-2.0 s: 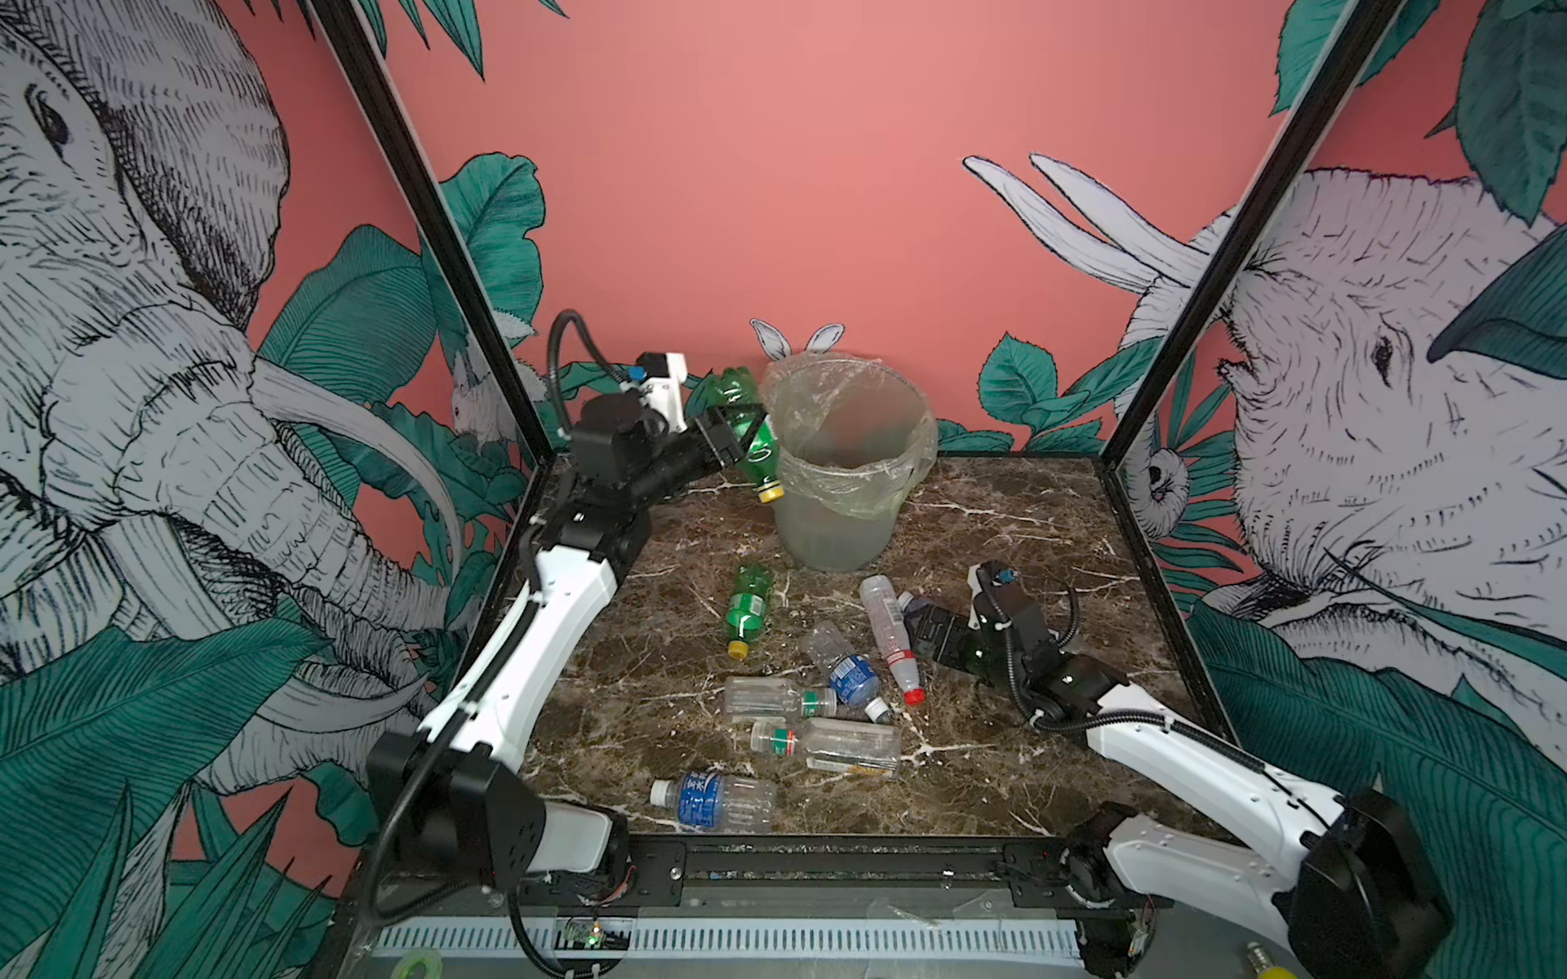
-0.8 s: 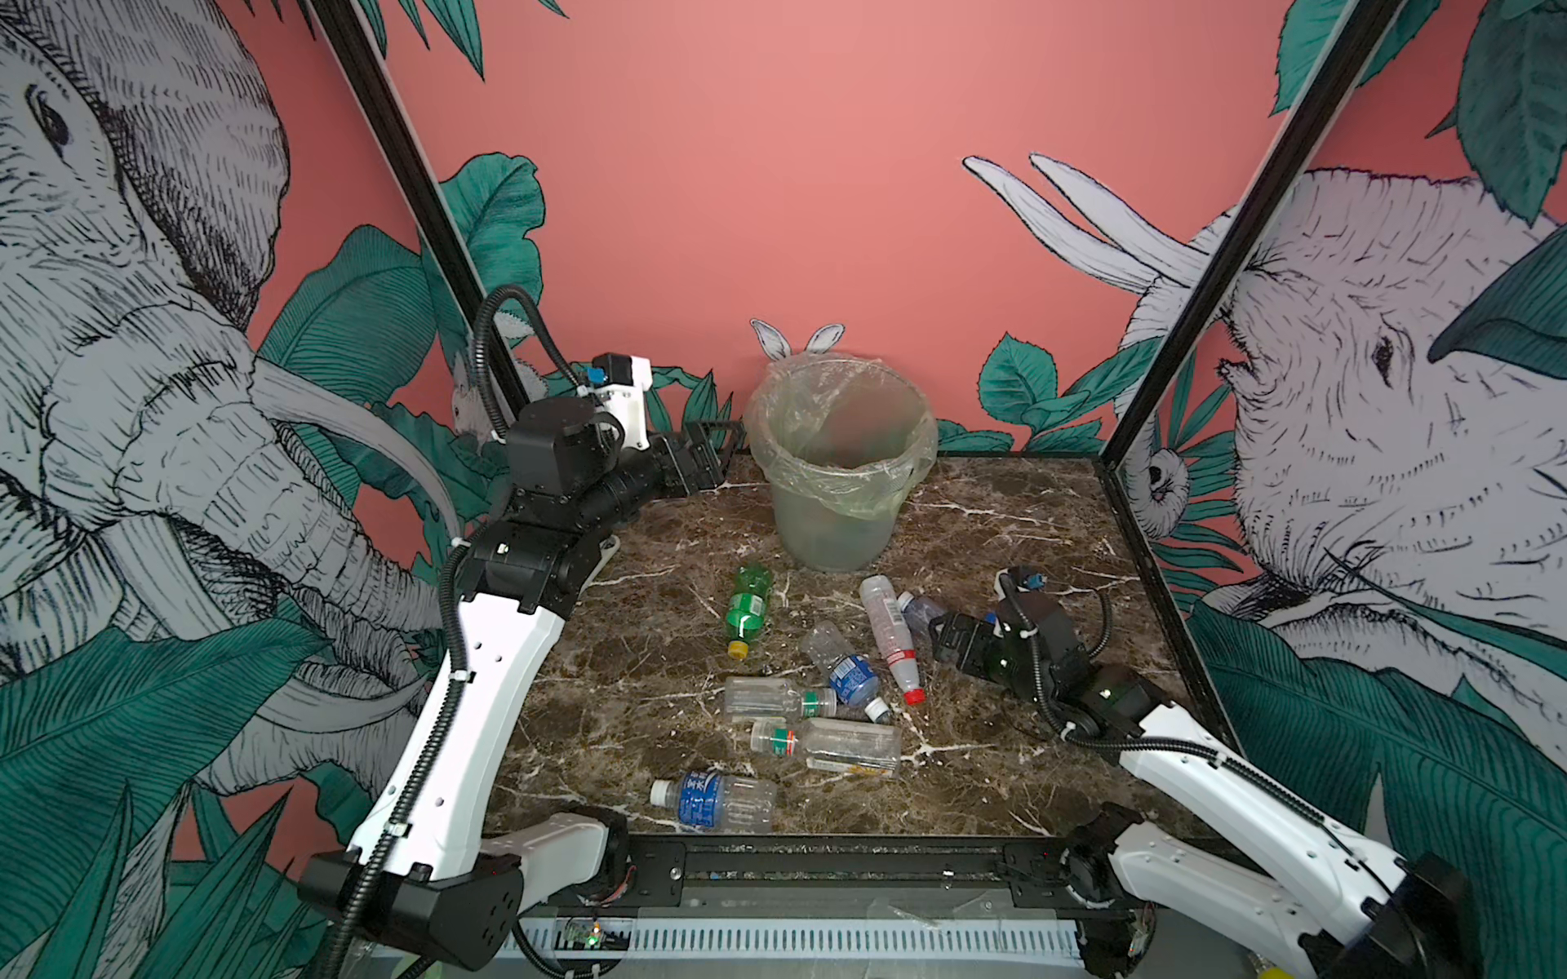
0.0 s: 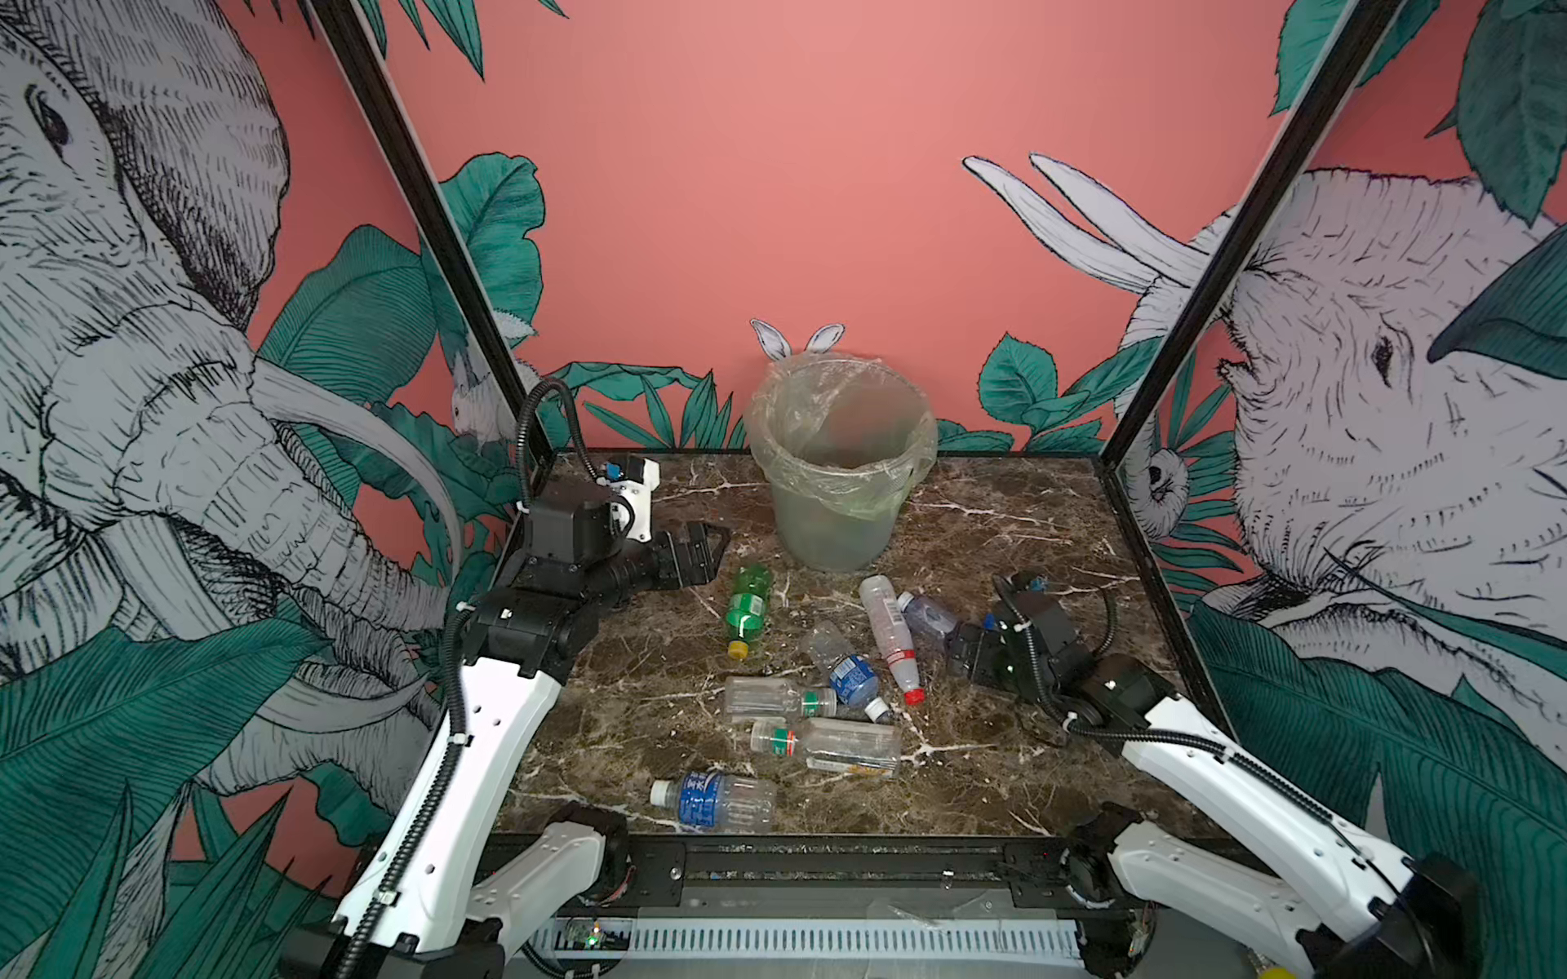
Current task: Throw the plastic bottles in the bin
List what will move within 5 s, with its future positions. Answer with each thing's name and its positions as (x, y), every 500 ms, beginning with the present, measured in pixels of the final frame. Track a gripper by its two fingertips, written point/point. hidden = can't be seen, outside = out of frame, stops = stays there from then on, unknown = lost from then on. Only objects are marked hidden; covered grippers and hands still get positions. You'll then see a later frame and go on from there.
clear square bottle with green neck band: (828, 739) (828, 739) (828, 739) (828, 739) (828, 739) (828, 739) (827, 740) (825, 742) (823, 744) (822, 718) (821, 685)
left gripper: (730, 529)/(715, 573) (722, 563)/(710, 605) (713, 592)/(705, 631) (712, 606)/(705, 645) (707, 613)/(703, 652) stops
right gripper: (948, 629)/(950, 671) (925, 649)/(933, 690) (896, 673)/(913, 715) (881, 706)/(904, 748) (857, 724)/(886, 768) (846, 738)/(872, 785) (837, 735)/(856, 789) (835, 730)/(842, 782) (843, 731)/(830, 773) (846, 711)/(824, 747) (848, 686)/(819, 717)

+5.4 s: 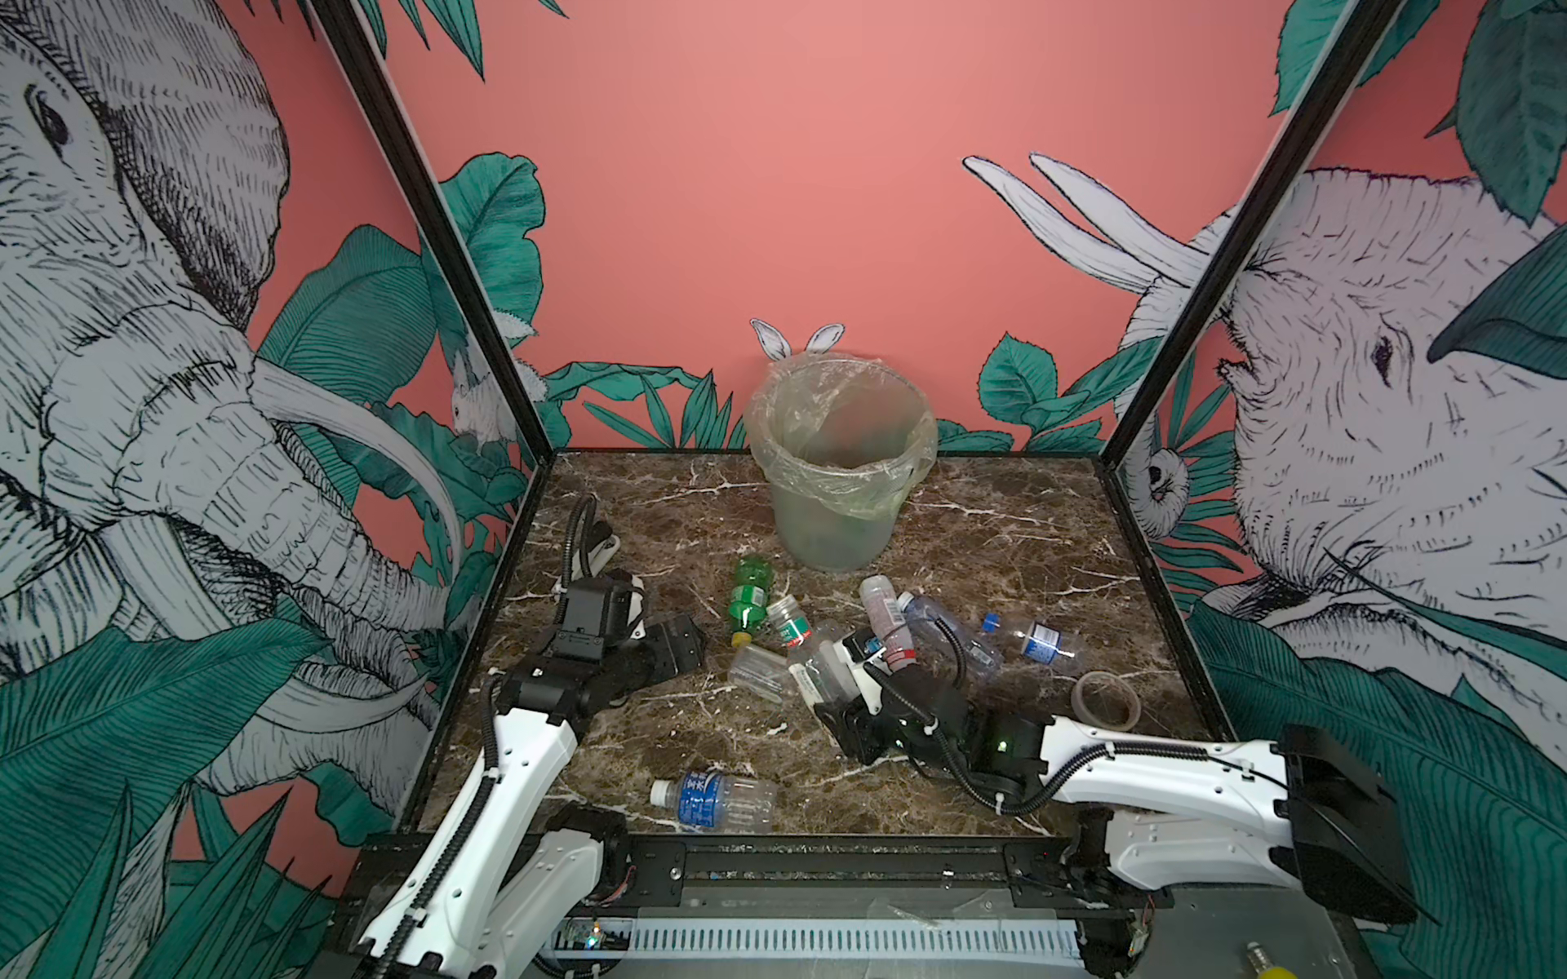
clear square bottle with green neck band: (820, 658) (825, 595) (921, 556) (962, 548) (899, 350) (847, 448) (825, 441) stops
left gripper: (703, 627)/(703, 666) (705, 624)/(705, 661) (708, 619)/(708, 653) (708, 617)/(708, 653) (708, 617)/(708, 653) (705, 622)/(708, 656) (700, 627)/(705, 661) (690, 635)/(699, 667) (676, 648)/(686, 680) (672, 667)/(686, 701) (680, 688)/(689, 724)
right gripper: (850, 666)/(815, 693) (859, 629)/(813, 644) (940, 602)/(896, 597) (979, 595)/(933, 587) (901, 367)/(859, 365) (918, 406)/(930, 453) (921, 526)/(928, 573) (931, 559)/(936, 603) (931, 585)/(938, 629) (940, 601)/(948, 645) (950, 611)/(957, 655)

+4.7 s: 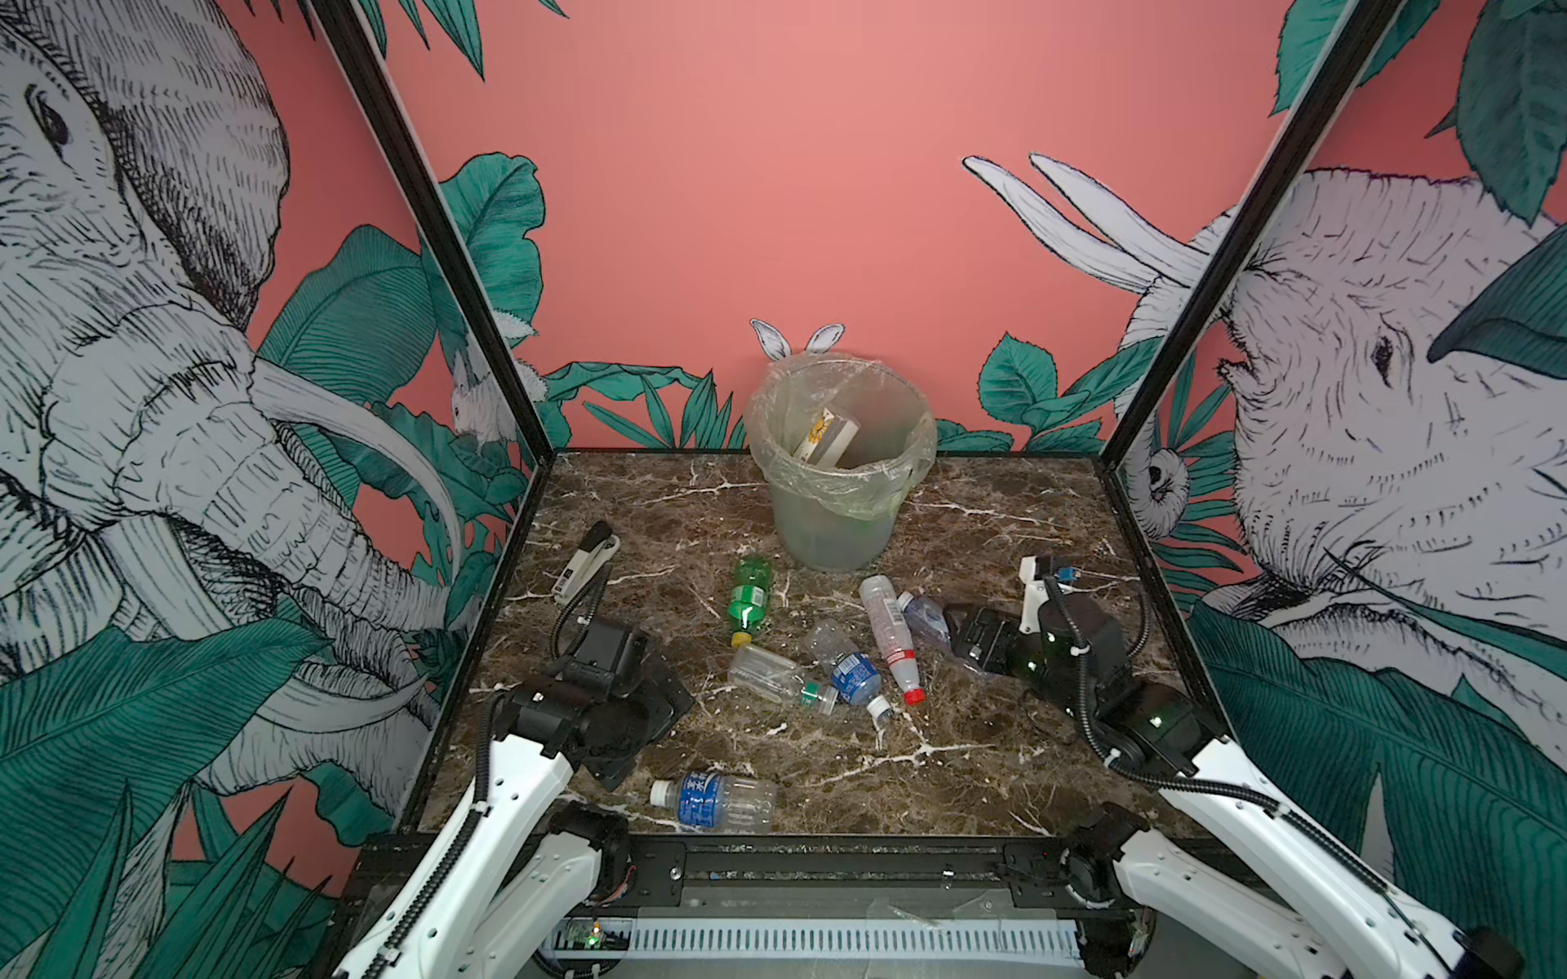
clear bottle with blue label: (715, 800) (715, 800) (715, 800) (717, 798) (719, 794) (722, 791) (724, 778) (723, 776) (722, 770) (720, 760) (726, 723)
left gripper: (671, 676)/(688, 710) (686, 697)/(690, 734) (702, 718)/(692, 759) (709, 736)/(692, 779) (711, 751)/(690, 797) (713, 766)/(688, 815) (738, 760)/(698, 789) (743, 764)/(698, 783) (744, 758)/(698, 771) (744, 745)/(698, 755) (752, 705)/(704, 714)
right gripper: (945, 607)/(952, 651) (953, 613)/(960, 657) (961, 619)/(967, 663) (967, 627)/(973, 671) (971, 635)/(979, 681) (975, 644)/(984, 690) (961, 635)/(970, 679) (948, 622)/(954, 662) (940, 619)/(945, 658) (937, 623)/(940, 662) (928, 614)/(930, 653)

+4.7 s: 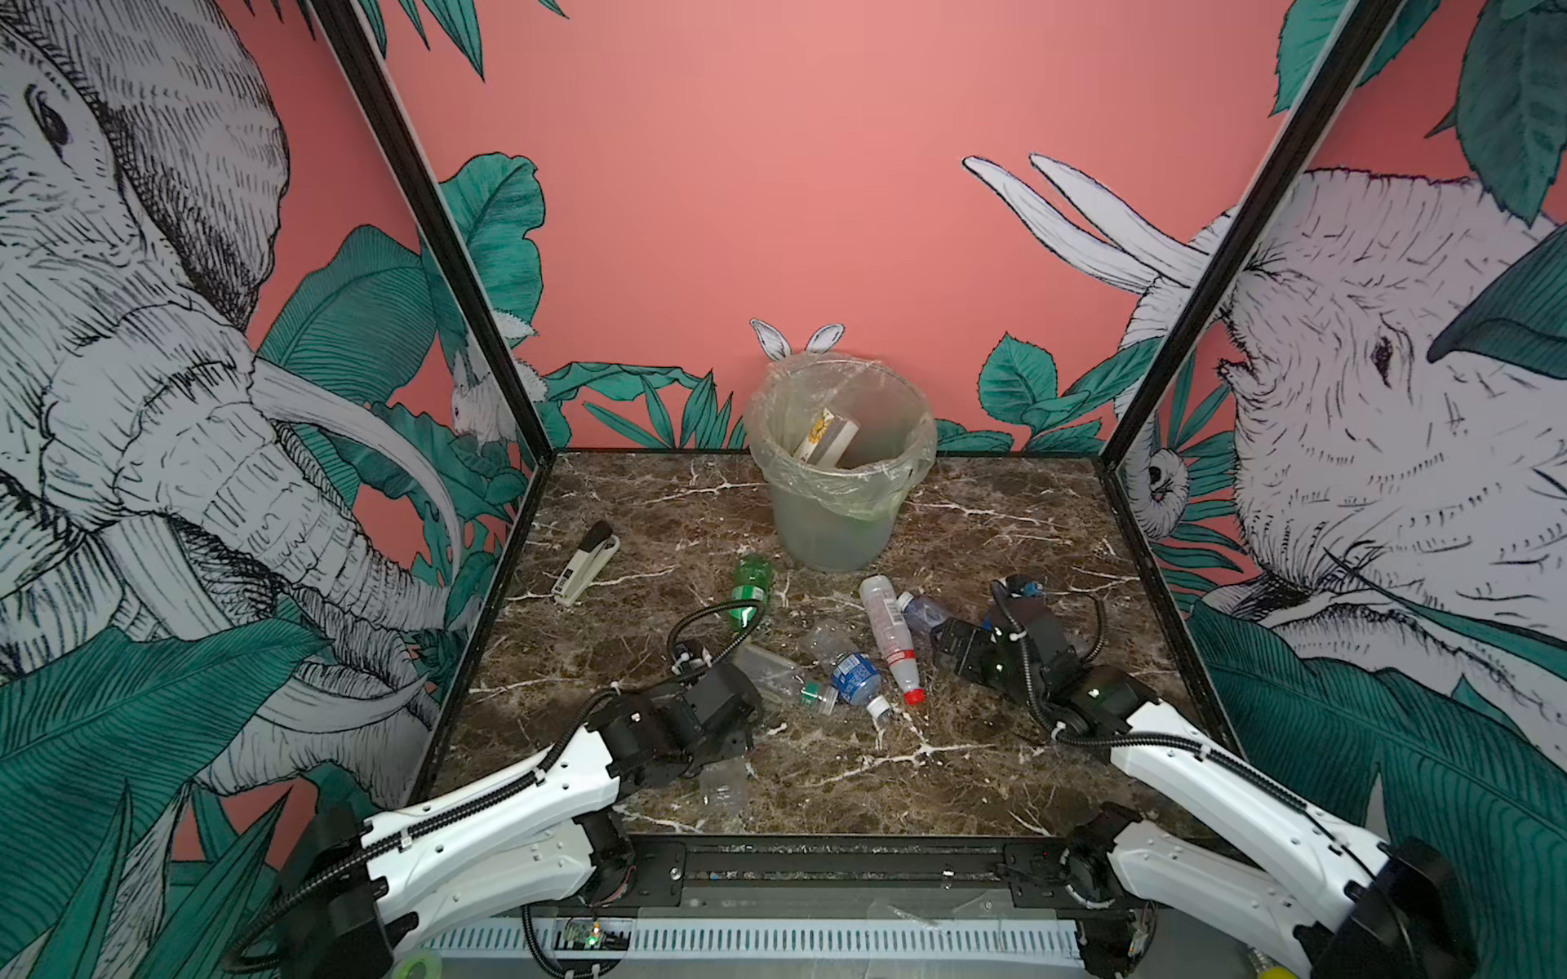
clear bottle with blue label: (720, 756) (730, 700) (749, 658) (766, 597) (763, 550) (747, 540) (765, 531) (827, 519) (840, 516) stops
left gripper: (744, 739)/(698, 749) (757, 683)/(708, 690) (779, 636)/(735, 651) (785, 567)/(759, 592) (786, 516)/(760, 547) (768, 510)/(743, 545) (774, 466)/(752, 503) (813, 365)/(791, 402) (803, 383)/(779, 427) (782, 430)/(756, 483) (766, 483)/(742, 538)

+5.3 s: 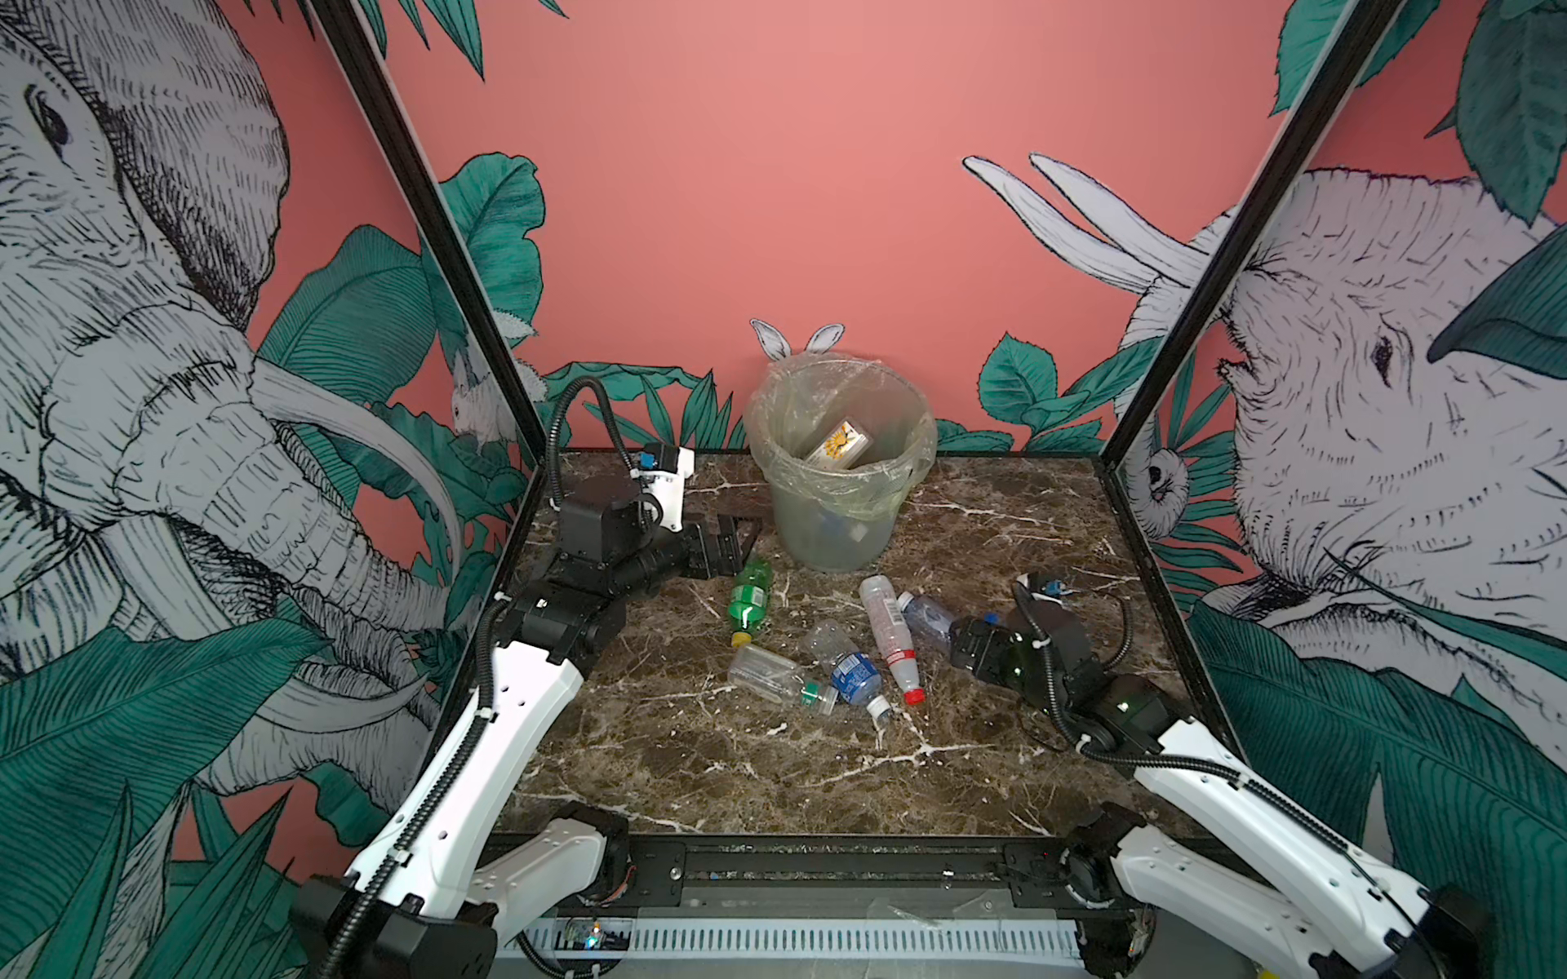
whitish bottle with red cap: (891, 636) (891, 636) (891, 636) (891, 636) (891, 636) (891, 636) (891, 636) (891, 636) (896, 622) (905, 616) (913, 609)
left gripper: (761, 521)/(742, 570) (759, 585)/(739, 629) (747, 614)/(735, 656) (744, 622)/(730, 665) (739, 629)/(726, 673) stops
right gripper: (952, 622)/(952, 663) (925, 631)/(925, 673) (896, 636)/(899, 680) (875, 627)/(882, 674) (862, 622)/(873, 671) (865, 628)/(892, 656) (870, 634)/(905, 640) (874, 639)/(908, 634) (881, 631)/(916, 627) (887, 626)/(923, 631) (891, 619)/(930, 631)

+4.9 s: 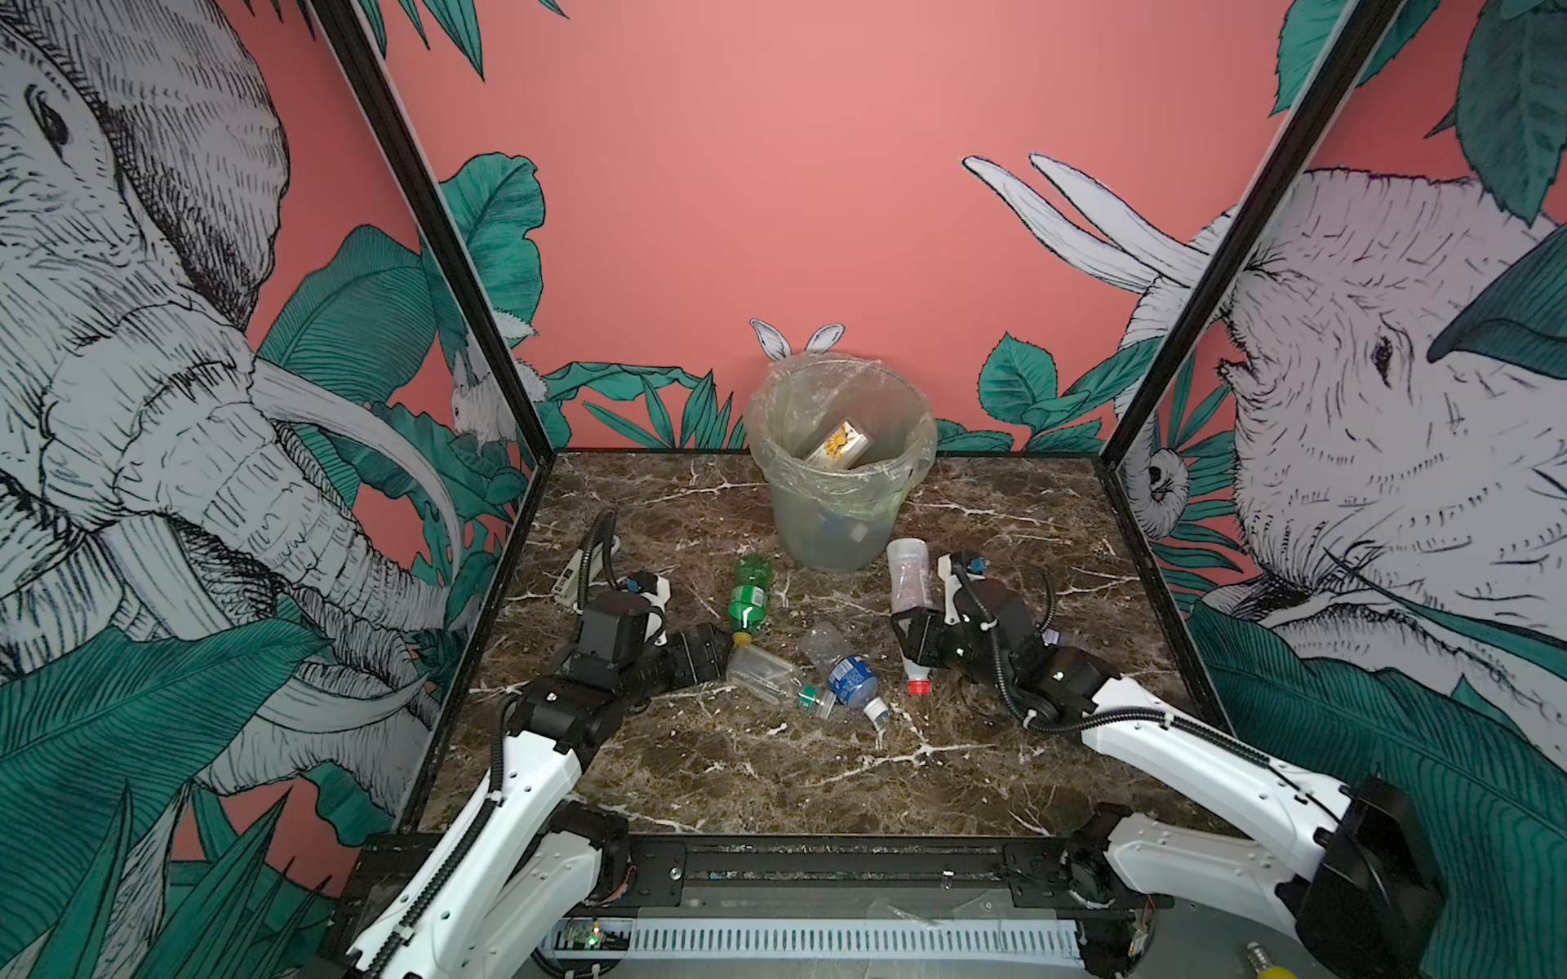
whitish bottle with red cap: (911, 612) (935, 622) (965, 640) (899, 463) (882, 426) stops
left gripper: (730, 634)/(722, 678) (729, 634)/(721, 678) (727, 634)/(720, 678) (727, 634)/(720, 678) (727, 634)/(720, 678) (727, 634)/(720, 678) (724, 637)/(718, 679) (710, 647)/(705, 684) (703, 660)/(693, 696) (724, 669)/(698, 713) (742, 661)/(708, 715)
right gripper: (891, 622)/(928, 634) (913, 632)/(952, 647) (943, 650)/(982, 669) (874, 475)/(916, 490) (857, 417)/(874, 453) (897, 489)/(903, 535) (933, 570)/(938, 615) (933, 600)/(937, 644) (936, 618)/(939, 662) (944, 636)/(947, 681) (948, 646)/(950, 693)

